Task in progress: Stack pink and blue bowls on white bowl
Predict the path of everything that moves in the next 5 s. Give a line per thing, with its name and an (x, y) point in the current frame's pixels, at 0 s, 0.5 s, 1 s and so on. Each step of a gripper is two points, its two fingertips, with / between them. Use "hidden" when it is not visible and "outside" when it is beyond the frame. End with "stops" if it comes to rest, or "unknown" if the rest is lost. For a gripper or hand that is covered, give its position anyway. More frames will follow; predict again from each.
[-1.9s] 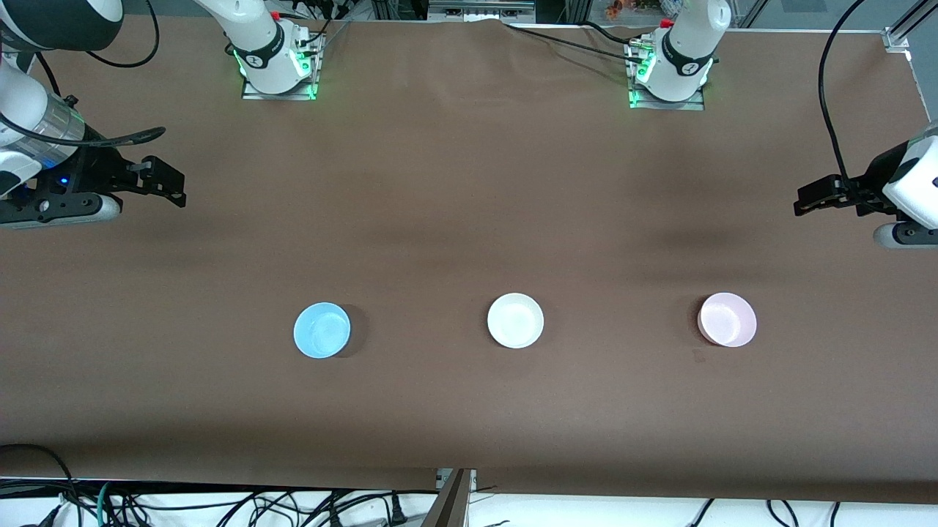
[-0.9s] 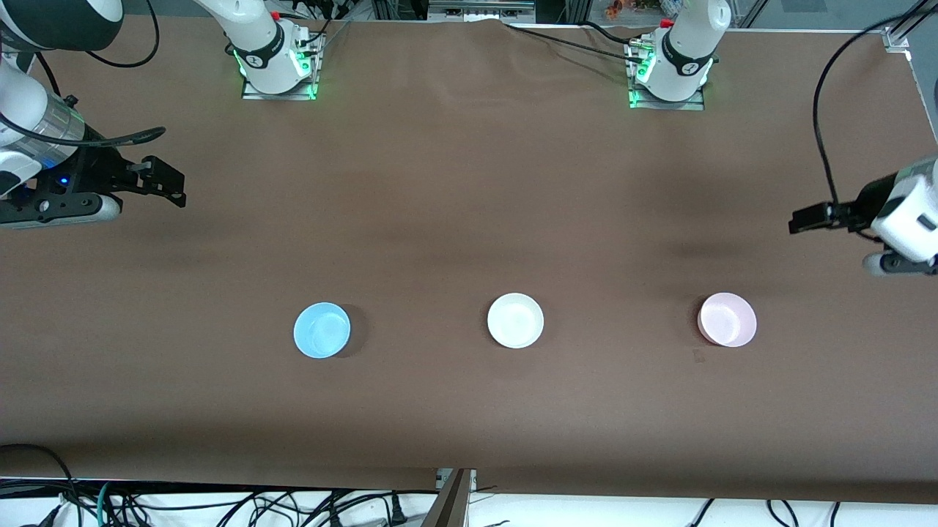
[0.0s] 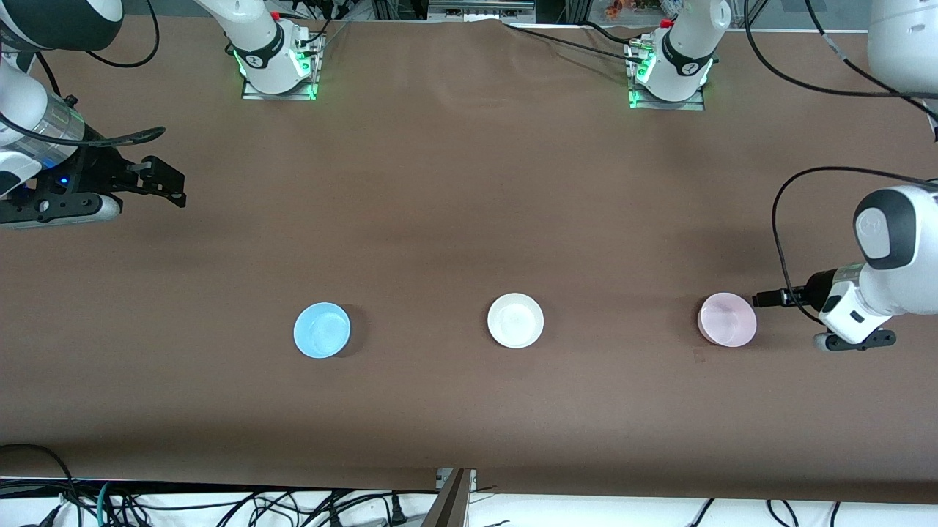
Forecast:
pink bowl: (727, 319) (727, 319) (727, 319) (727, 319) (680, 332) (576, 324) (531, 315) (516, 313) stops
robot's left gripper: (756, 301)/(796, 297) (746, 319)/(780, 317) (742, 321)/(761, 320) (748, 321)/(749, 321) (699, 331)/(700, 331) (597, 318)/(598, 317) (552, 309)/(553, 309) (538, 306)/(539, 306) stops
robot's right gripper: (124, 208)/(181, 203) (123, 208)/(181, 203) (123, 209)/(180, 203) (123, 209)/(180, 204) (122, 209)/(179, 204) (122, 209)/(180, 204) (122, 209)/(180, 204) (123, 209)/(180, 204) (123, 216)/(180, 211) (133, 225)/(188, 220) (152, 237)/(204, 233)

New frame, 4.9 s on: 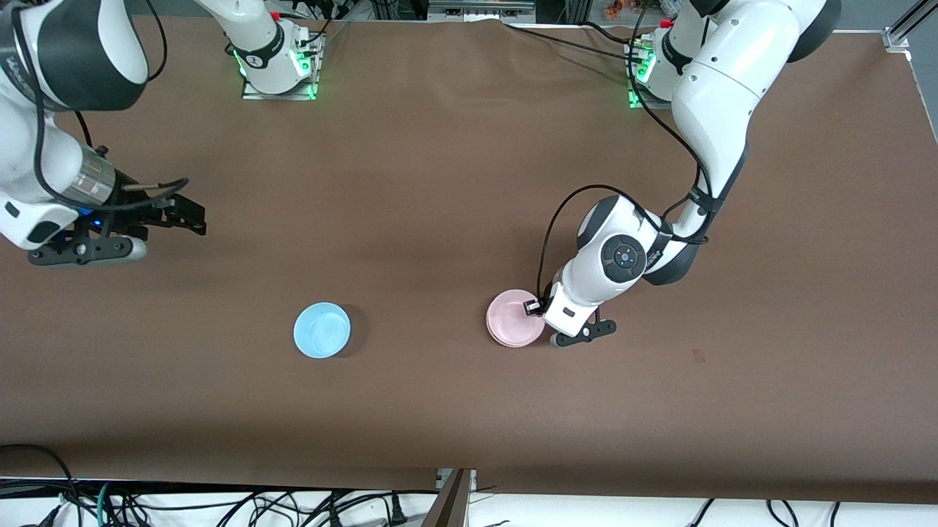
blue bowl: (322, 331) (322, 331) (322, 331) (322, 331) (322, 331) (331, 331) (428, 326) (495, 321) (514, 317) stops
robot's left gripper: (538, 311)/(539, 311) (531, 320)/(550, 314) (604, 326)/(644, 311) (758, 275)/(811, 268) (814, 236)/(873, 231) stops
robot's right gripper: (149, 235)/(202, 231) (165, 248)/(215, 243) (199, 287)/(244, 283) (264, 320)/(302, 317) (281, 325)/(302, 324) (305, 330)/(306, 330) (388, 318)/(389, 318) (484, 312)/(484, 312) stops

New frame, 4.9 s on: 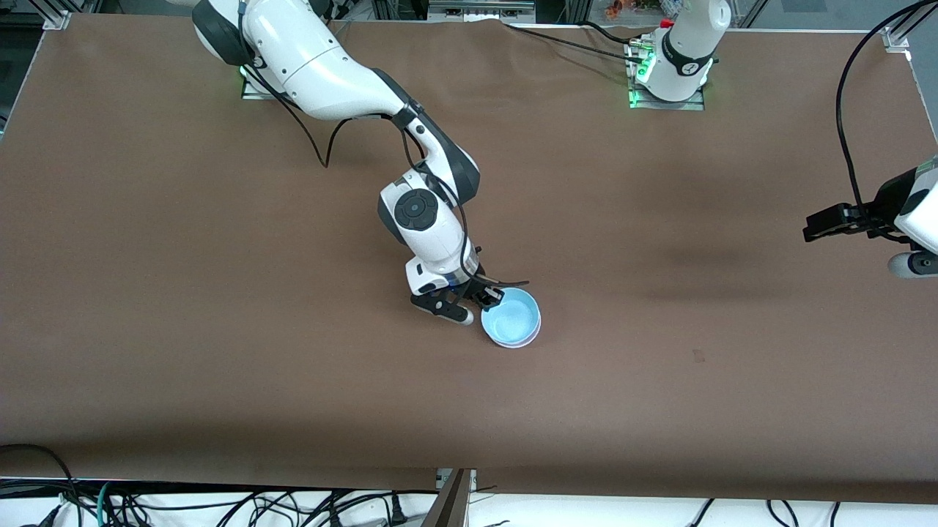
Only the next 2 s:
robot's right gripper: (485, 308)/(486, 308) (485, 307)/(486, 308) (477, 304)/(492, 309) (432, 306)/(466, 317) (246, 278)/(295, 282)

